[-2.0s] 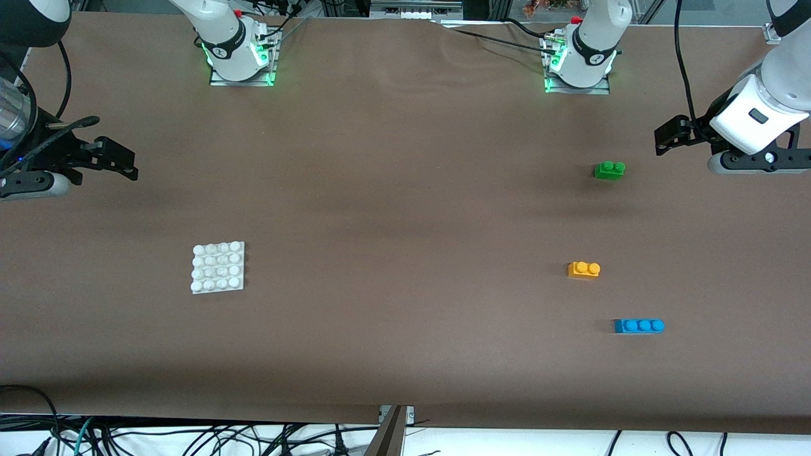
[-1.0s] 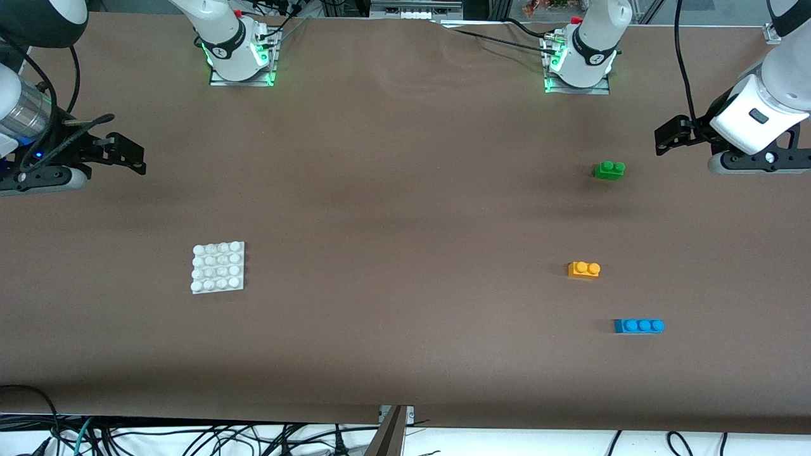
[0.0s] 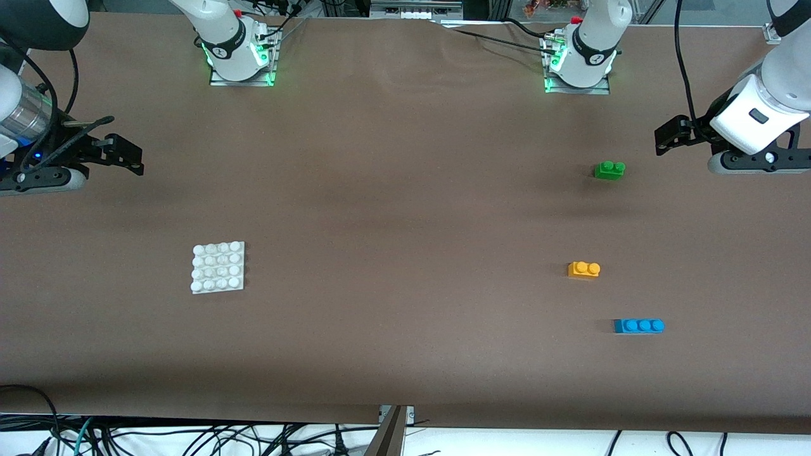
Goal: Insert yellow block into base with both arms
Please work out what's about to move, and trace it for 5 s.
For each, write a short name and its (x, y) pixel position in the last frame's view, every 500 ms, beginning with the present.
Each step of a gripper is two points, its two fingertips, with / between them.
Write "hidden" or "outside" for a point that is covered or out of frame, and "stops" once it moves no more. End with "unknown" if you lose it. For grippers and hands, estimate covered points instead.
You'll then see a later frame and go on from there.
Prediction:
robot's right gripper: (90, 174)/(139, 171) (89, 174)/(139, 171) (89, 174)/(139, 171) (90, 175)/(139, 171) (93, 209)/(139, 207) (143, 251)/(180, 250) (170, 258)/(203, 259) (178, 265)/(209, 267) (181, 269)/(212, 271) (186, 270)/(217, 272) (187, 273)/(216, 273)

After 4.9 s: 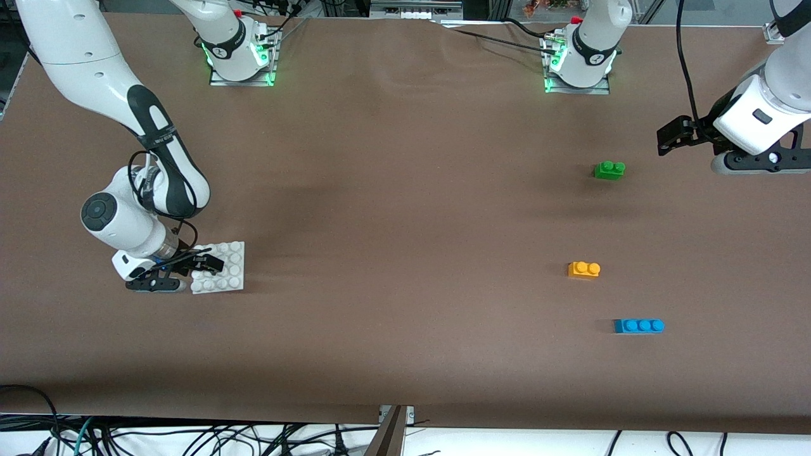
white studded base plate: (218, 267) (218, 269) (234, 269) (286, 265) (341, 261) (386, 258) (414, 255) (437, 252) (445, 251) stops
robot's right gripper: (187, 272)/(216, 273) (193, 274)/(216, 274) (209, 274)/(231, 274) (259, 268)/(281, 269) (314, 267)/(335, 268) (363, 260)/(385, 261) (401, 258)/(423, 259) (421, 251)/(443, 253) (421, 252)/(444, 253) (414, 251)/(446, 254) (352, 264)/(390, 270)

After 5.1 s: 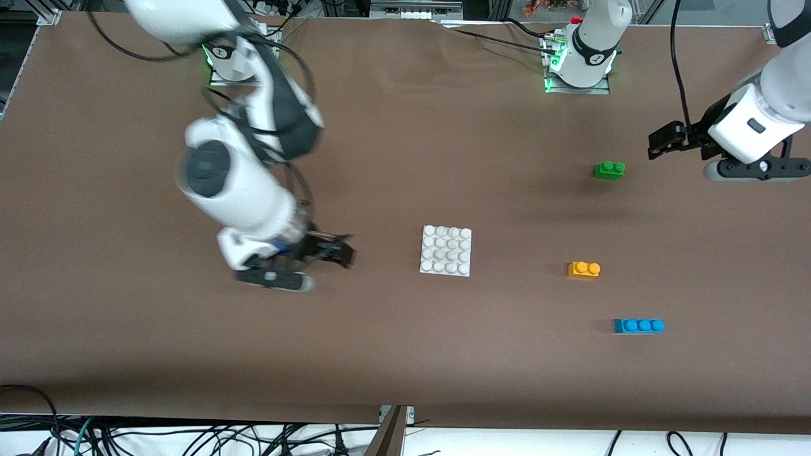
yellow block: (584, 270) (584, 270) (584, 270) (583, 270) (581, 270) (580, 270) (581, 274) (564, 271) (503, 248) (465, 233) (452, 234)
robot's left gripper: (651, 155)/(700, 155) (625, 221)/(668, 220) (593, 269)/(630, 268) (561, 265)/(595, 267) (565, 267)/(600, 270) (563, 267)/(597, 272) (568, 273)/(593, 276) (562, 272)/(588, 275) (479, 244)/(506, 247) (444, 227)/(467, 231) (436, 228)/(460, 232)
robot's right gripper: (303, 256)/(343, 261) (134, 181)/(182, 180) (109, 156)/(159, 153) stops

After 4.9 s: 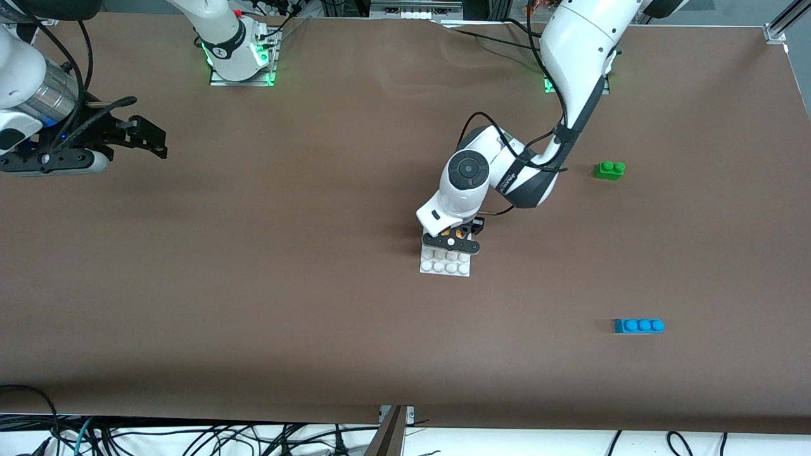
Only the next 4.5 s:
robot's left gripper: (438, 227)/(461, 232) (435, 234)/(458, 239) (437, 237)/(460, 242) (437, 237)/(460, 242) (435, 238)/(458, 242) (431, 238)/(463, 243) (451, 232)/(489, 234) (523, 208)/(567, 209) (623, 189)/(674, 193) (679, 170)/(730, 171)

